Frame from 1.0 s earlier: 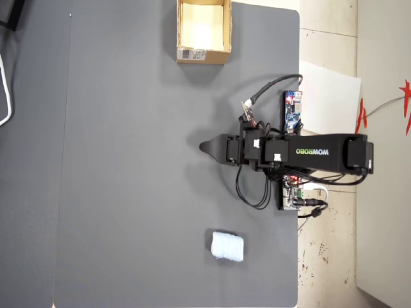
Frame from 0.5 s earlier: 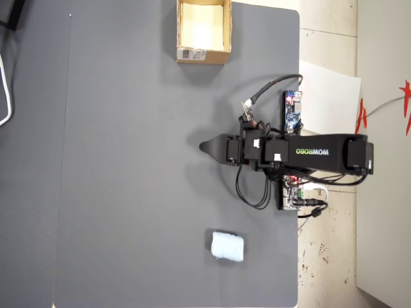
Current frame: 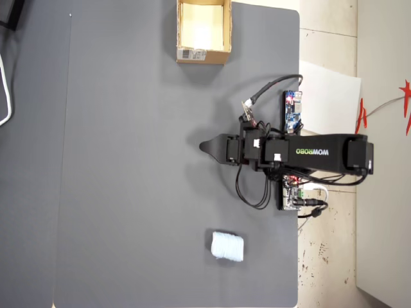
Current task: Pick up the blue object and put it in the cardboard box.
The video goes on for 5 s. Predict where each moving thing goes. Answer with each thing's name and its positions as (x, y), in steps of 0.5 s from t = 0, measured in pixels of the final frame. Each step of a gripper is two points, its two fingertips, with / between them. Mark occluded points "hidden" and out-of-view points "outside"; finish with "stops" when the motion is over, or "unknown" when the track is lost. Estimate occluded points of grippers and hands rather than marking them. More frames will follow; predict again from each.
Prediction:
light blue yarn spool: (227, 246) (227, 246) (227, 246) (227, 246) (227, 246) (227, 246) hidden hidden (229, 235) (214, 209) (203, 171)
black robot gripper: (200, 147)/(202, 148) (198, 148)/(201, 149) (210, 190)/(214, 182) (222, 232)/(227, 215) (227, 252)/(231, 226) (231, 267)/(232, 232) (227, 260)/(231, 234) (225, 253)/(232, 235) (225, 248)/(233, 227) (204, 218)/(217, 206) (193, 171)/(206, 170)

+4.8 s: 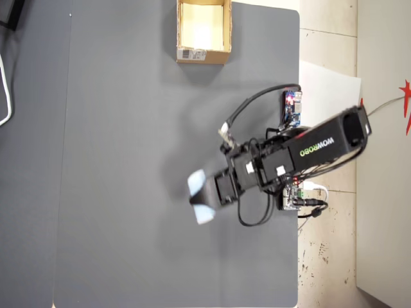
light blue yarn spool: (202, 196) (206, 132) (210, 69) (206, 28) (201, 19) (199, 23) (197, 28) stops
black robot gripper: (190, 201)/(204, 196) (197, 126)/(208, 132) (205, 52)/(211, 70) (203, 10)/(208, 33) (202, 2)/(206, 32) (198, 1)/(203, 28) (193, 14)/(199, 36) (183, 86)/(195, 101) (185, 151)/(190, 152) (196, 167)/(200, 167) (200, 167)/(202, 167)

